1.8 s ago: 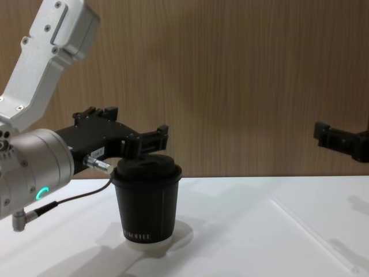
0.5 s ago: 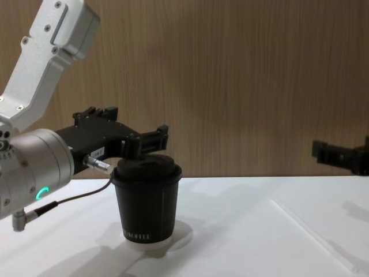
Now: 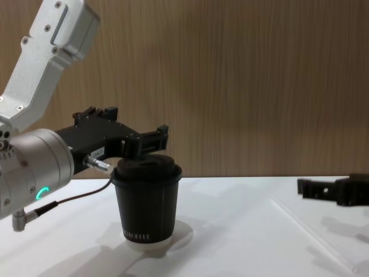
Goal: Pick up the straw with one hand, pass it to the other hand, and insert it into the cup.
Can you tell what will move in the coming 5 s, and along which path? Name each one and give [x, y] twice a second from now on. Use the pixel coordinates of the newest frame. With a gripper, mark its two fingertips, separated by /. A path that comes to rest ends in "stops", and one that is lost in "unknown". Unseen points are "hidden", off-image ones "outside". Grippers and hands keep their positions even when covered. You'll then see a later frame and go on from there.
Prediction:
white plastic straw: [314, 234] [314, 234] [314, 234] [314, 234] [314, 234] [314, 234] [314, 234] [314, 235] [313, 236] [309, 236] [309, 224]
right gripper: [300, 187]/[368, 216] [287, 224]/[368, 274] [296, 228]/[368, 276] [301, 234]/[368, 276] [306, 240]/[368, 276] [311, 244]/[368, 276] [316, 248]/[368, 276] [323, 250]/[356, 268] [329, 251]/[339, 257] [329, 251]/[335, 255] [330, 238]/[336, 242]

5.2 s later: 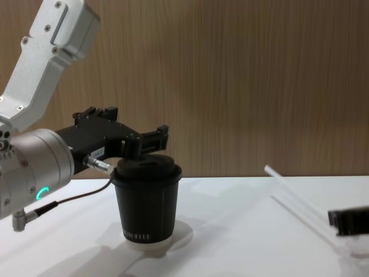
white plastic straw: [311, 203] [313, 142] [288, 98] [252, 63] [220, 34] [206, 22] [192, 11] [184, 4] stops
left gripper: [164, 132]/[113, 114] [164, 132]/[113, 114] [164, 132]/[113, 114] [164, 132]/[113, 114] [163, 128]/[112, 110] [157, 107]/[105, 94] [151, 85]/[99, 78] [144, 57]/[92, 58] [135, 23]/[87, 28] [130, 0]/[88, 0] [140, 0]/[100, 0]
right gripper: [332, 218]/[338, 222] [333, 160]/[339, 163] [311, 118]/[317, 121] [274, 85]/[277, 85] [241, 56]/[243, 54] [226, 45]/[227, 42] [212, 34]/[211, 30] [202, 27]/[201, 22] stops

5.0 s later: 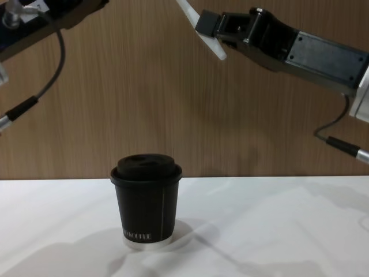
white plastic straw: [183, 4] [183, 4] [183, 4] [183, 4] [183, 4] [182, 4] [177, 5] [173, 6] [154, 23] [127, 41] [120, 47]
left gripper: [140, 0]/[100, 0] [155, 0]/[115, 0] [162, 0]/[125, 0] [158, 0]/[132, 0] [154, 0]/[140, 0] [151, 0]/[144, 0] [149, 0]/[143, 0] [148, 0]/[143, 0] [139, 0]/[134, 0] [126, 0]/[121, 0] [125, 6]/[119, 6]
right gripper: [202, 26]/[200, 21] [202, 26]/[200, 21] [202, 26]/[200, 21] [202, 26]/[200, 21] [202, 26]/[200, 21] [203, 27]/[197, 19] [205, 30]/[190, 14] [208, 33]/[182, 9] [211, 36]/[179, 6] stops

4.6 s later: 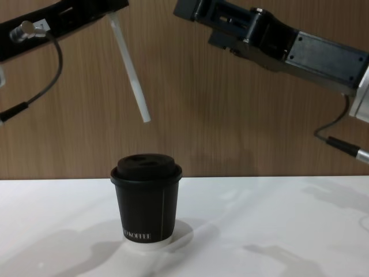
white plastic straw: [122, 44] [119, 48] [119, 52] [124, 59] [128, 65] [130, 72] [131, 77] [131, 92] [132, 137] [131, 149] [131, 149]
left gripper: [124, 0]/[118, 0] [125, 8]/[119, 8] [128, 17]/[122, 17] [134, 31]/[128, 31] [139, 42]/[133, 42] [141, 52]/[135, 51] [142, 59]/[136, 59] [142, 72]/[135, 71] [146, 85]/[132, 84] [150, 79]/[119, 80] [139, 60]/[97, 66]

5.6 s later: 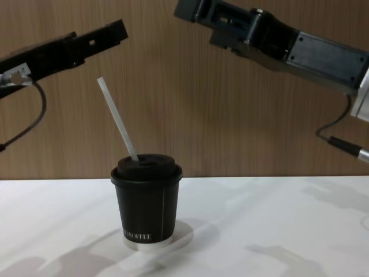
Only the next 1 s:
left gripper: [122, 29]/[74, 40] [139, 21]/[83, 36] [160, 30]/[101, 46]
right gripper: [213, 37]/[179, 6] [234, 46]/[202, 29] [263, 54]/[233, 44]

